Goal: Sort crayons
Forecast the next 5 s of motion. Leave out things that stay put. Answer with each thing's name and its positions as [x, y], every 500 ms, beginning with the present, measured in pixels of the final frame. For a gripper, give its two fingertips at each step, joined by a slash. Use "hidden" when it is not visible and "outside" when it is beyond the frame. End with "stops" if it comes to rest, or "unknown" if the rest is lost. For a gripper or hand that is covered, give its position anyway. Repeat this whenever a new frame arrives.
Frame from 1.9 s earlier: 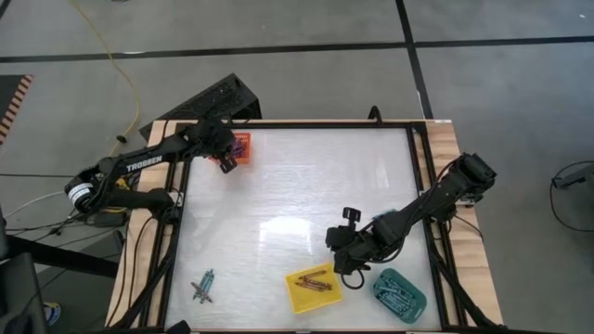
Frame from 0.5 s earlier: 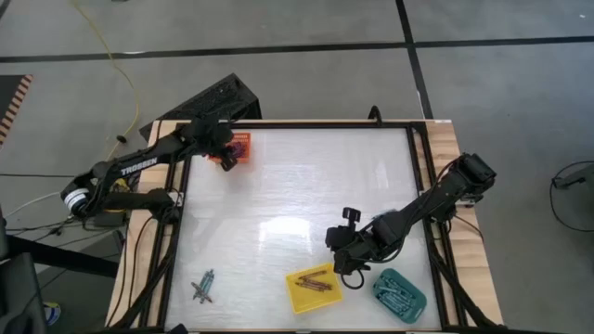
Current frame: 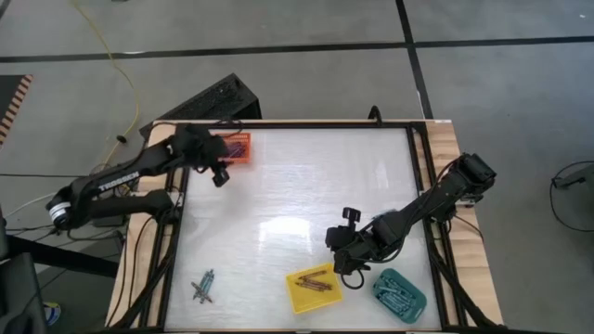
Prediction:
left gripper: [234, 152]/[231, 164] [226, 171]/[229, 180] [228, 186]/[230, 195] [230, 194]/[230, 204] [234, 193]/[231, 204] [237, 190]/[234, 203] [244, 196]/[238, 207] stops

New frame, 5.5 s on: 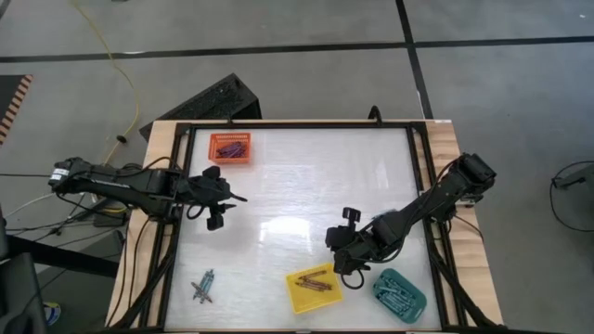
brown crayon: [201, 292] [201, 292] [201, 292] [201, 292] [201, 292] [201, 292] [202, 292] [203, 292] [203, 292] [210, 291] [240, 279]
left gripper: [245, 200]/[237, 206] [227, 213]/[226, 224] [213, 244]/[211, 255] [199, 274]/[195, 286] [196, 284]/[192, 295] [198, 285]/[194, 296] [199, 286]/[195, 295] [200, 287]/[197, 294] [200, 289]/[198, 293] [206, 287]/[204, 292] [235, 275]/[234, 280]
right gripper: [334, 246]/[338, 259] [334, 246]/[338, 259] [330, 246]/[335, 259] [326, 247]/[332, 260] [320, 247]/[329, 260] [319, 248]/[328, 261] [318, 247]/[327, 260] [318, 246]/[327, 260] [317, 246]/[327, 260] [317, 245]/[327, 260] [314, 246]/[321, 259]

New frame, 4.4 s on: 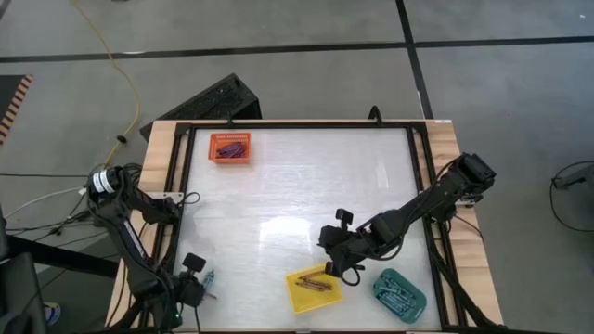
brown crayon: [204, 293] [234, 282] [265, 267] [278, 261] [283, 260] [286, 261] [296, 278] [304, 289] hidden hidden hidden
left gripper: [200, 289]/[199, 294] [229, 278]/[227, 283] [260, 263]/[259, 267] [277, 258]/[275, 261] [284, 258]/[282, 261] [286, 255]/[283, 262] [267, 241]/[264, 257] [245, 243]/[244, 261] [236, 248]/[235, 267] [230, 254]/[229, 272] [216, 263]/[215, 279]
right gripper: [317, 245]/[327, 260] [316, 245]/[326, 259] [303, 249]/[304, 257] [292, 251]/[291, 266] [285, 256]/[285, 267] [279, 260]/[281, 265] [292, 276]/[293, 282] [302, 287]/[304, 293] [305, 288]/[307, 294] stops

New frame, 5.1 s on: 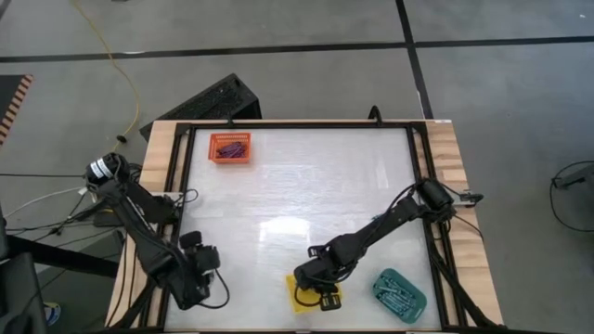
teal crayon: hidden [207, 289] [207, 289] [211, 289] [220, 296] [227, 302] [232, 305] [237, 308] stops
left gripper: [213, 264]/[212, 280] [199, 274]/[204, 288] [197, 276]/[206, 286] [203, 281]/[213, 289] [199, 283]/[207, 293] [192, 285]/[197, 297] [187, 287]/[188, 299] [185, 289]/[183, 302] [192, 289]/[189, 302] [199, 289]/[196, 302] [204, 289]/[201, 302]

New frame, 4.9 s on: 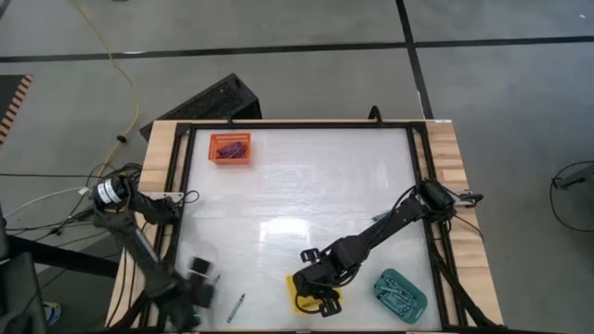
teal crayon: [210, 287] [220, 292] [227, 297] [227, 297] hidden hidden hidden hidden hidden [282, 224] [282, 228]
left gripper: [204, 289]/[200, 302] [205, 289]/[202, 302] [215, 291]/[213, 304] [223, 292]/[230, 302] [226, 293]/[232, 298] [226, 290]/[232, 294] [227, 287]/[232, 290] [248, 261]/[250, 264] [272, 226]/[273, 229] [285, 221]/[284, 225] [286, 225]/[285, 229]
right gripper: [308, 290]/[310, 296] [308, 290]/[310, 296] [314, 294]/[316, 300] [314, 298]/[316, 303] [309, 294]/[316, 305] [309, 294]/[316, 305] [309, 294]/[316, 305] [309, 288]/[315, 301] [306, 278]/[310, 292] [301, 250]/[300, 261] [293, 239]/[292, 249]

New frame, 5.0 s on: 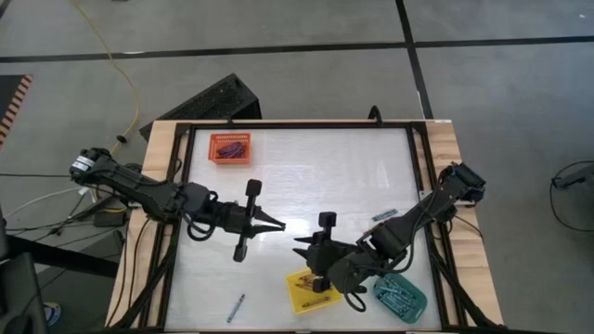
teal crayon: [282, 228] [280, 231] [278, 237] [278, 237] [278, 237] [272, 236] [270, 236] [270, 235] [278, 228] [288, 221] [287, 233]
left gripper: [286, 225]/[285, 229] [282, 230]/[280, 235] [278, 237]/[277, 241] [278, 237]/[277, 241] [279, 236]/[278, 240] [271, 230]/[269, 235] [269, 228]/[268, 238] [270, 231]/[269, 238] [278, 227]/[278, 231] [291, 219]/[291, 223] [291, 230]/[290, 234]
right gripper: [293, 239]/[292, 249] [284, 239]/[283, 249] [284, 235]/[282, 246] [278, 236]/[278, 246] [278, 230]/[276, 239] [287, 223]/[286, 232] [292, 223]/[290, 232] [297, 229]/[297, 240] [310, 234]/[310, 247] [317, 235]/[314, 245] [298, 238]/[295, 247]

